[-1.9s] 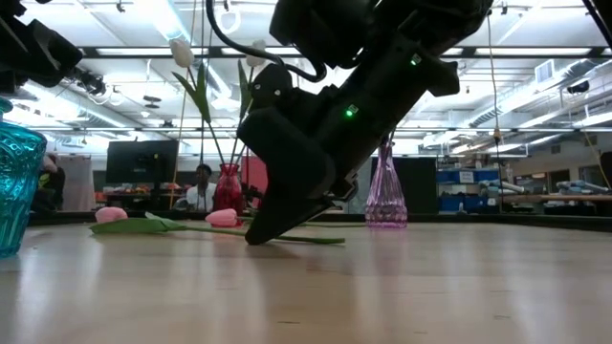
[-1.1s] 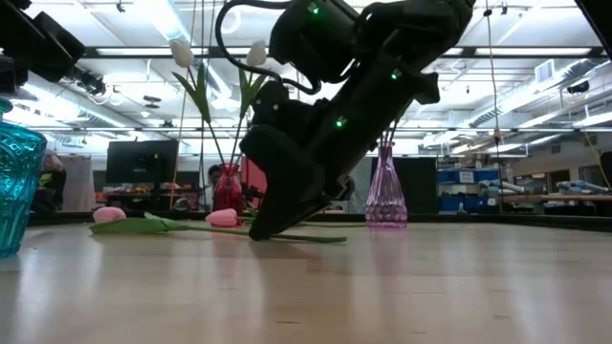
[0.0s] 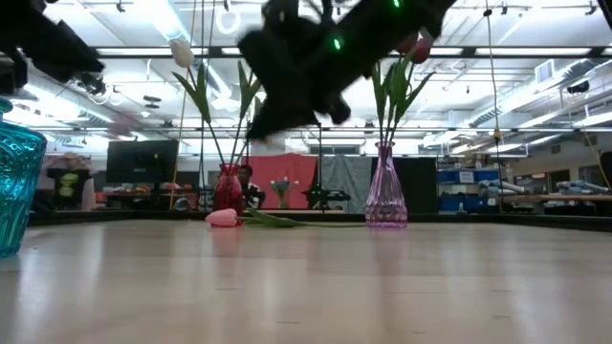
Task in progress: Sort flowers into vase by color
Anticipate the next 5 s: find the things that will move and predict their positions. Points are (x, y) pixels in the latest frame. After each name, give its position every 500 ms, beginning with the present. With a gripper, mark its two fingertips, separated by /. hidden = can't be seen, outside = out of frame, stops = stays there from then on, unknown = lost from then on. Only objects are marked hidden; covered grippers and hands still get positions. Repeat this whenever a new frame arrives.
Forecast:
pink tulip: hidden (216, 15) (216, 15) hidden hidden hidden (8, 21) (16, 29) (27, 39) (32, 43) (32, 43)
robot's left gripper: (100, 69)/(85, 57) (131, 0)/outside outside outside outside outside outside outside (24, 43)/outside (97, 9)/outside (99, 12)/outside
robot's right gripper: (253, 146)/(253, 146) (203, 2)/(203, 2) outside outside outside outside/(184, 25) (167, 10)/(185, 39) (174, 31)/(191, 56) (178, 42)/(195, 65) (253, 160)/(267, 163) (301, 211)/(315, 208)

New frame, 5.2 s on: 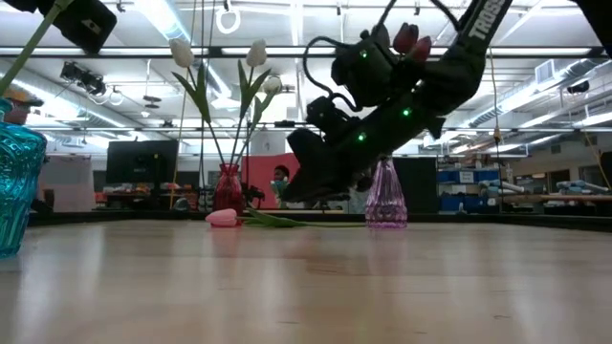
pink tulip: (277, 221) (277, 221) (277, 221) (277, 221) (277, 221) (277, 221) (276, 221) (268, 216) (234, 181) (223, 94) (218, 78)
purple glass vase with red tulips: (386, 185) (390, 185) (406, 185) (415, 185) stops
robot's left gripper: (100, 12)/outside (100, 13)/outside (100, 13)/outside (100, 14)/outside (100, 15)/outside (102, 15)/outside (101, 16)/outside outside (73, 1)/outside outside (163, 7)/outside
robot's right gripper: (283, 201)/(296, 202) (295, 207)/(306, 208) (320, 231)/(332, 230) (287, 210)/(298, 212) (267, 177)/(276, 178) (289, 228)/(297, 226) (288, 229)/(295, 226) (277, 230)/(278, 230) (240, 186)/(240, 187) (202, 70)/(202, 71) (201, 16)/(201, 18)

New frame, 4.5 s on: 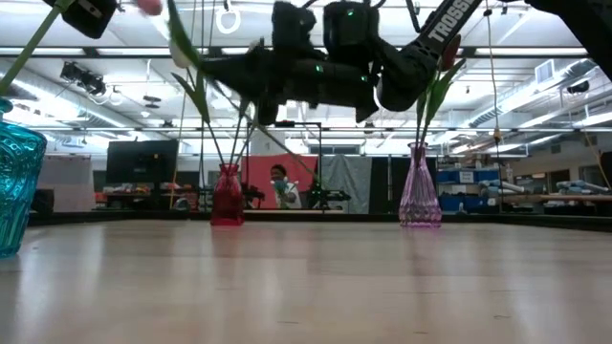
pink tulip: (223, 94) (218, 78) (213, 62) hidden hidden hidden hidden hidden hidden hidden (5, 8)
robot's left gripper: outside (163, 7)/outside outside outside outside outside outside outside outside outside (39, 15)/outside
robot's right gripper: (202, 70)/(202, 71) (201, 16)/(201, 18) (188, 8)/(189, 9) outside/(187, 5) outside outside outside outside outside outside outside

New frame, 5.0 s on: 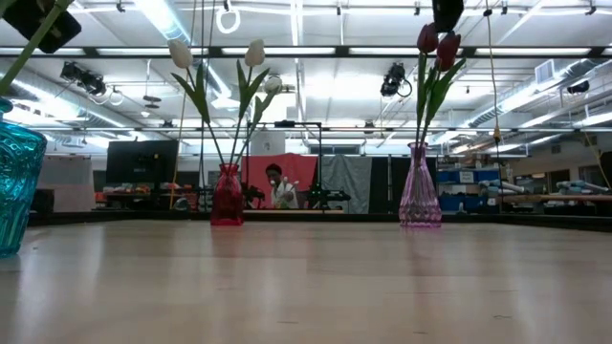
pink tulip: (32, 43) (32, 43) (32, 43) (32, 43) (32, 43) (32, 43) (46, 43) (69, 44) (113, 32) stops
pink tulip: (5, 8) hidden hidden hidden hidden hidden hidden (42, 40) (98, 23) (84, 20) (78, 19)
blue glass vase: (17, 179) (17, 179) (17, 179) (17, 179) (17, 179) (17, 179) (27, 177) (42, 173) (78, 169) stops
robot's left gripper: (39, 15)/outside (13, 28)/outside (37, 8)/outside outside (12, 48)/outside (89, 14)/outside outside (114, 49)/(91, 32) (114, 73)/(90, 59) stops
robot's right gripper: outside outside/(431, 8) outside/(451, 6) outside/(464, 8) outside/(463, 10) stops

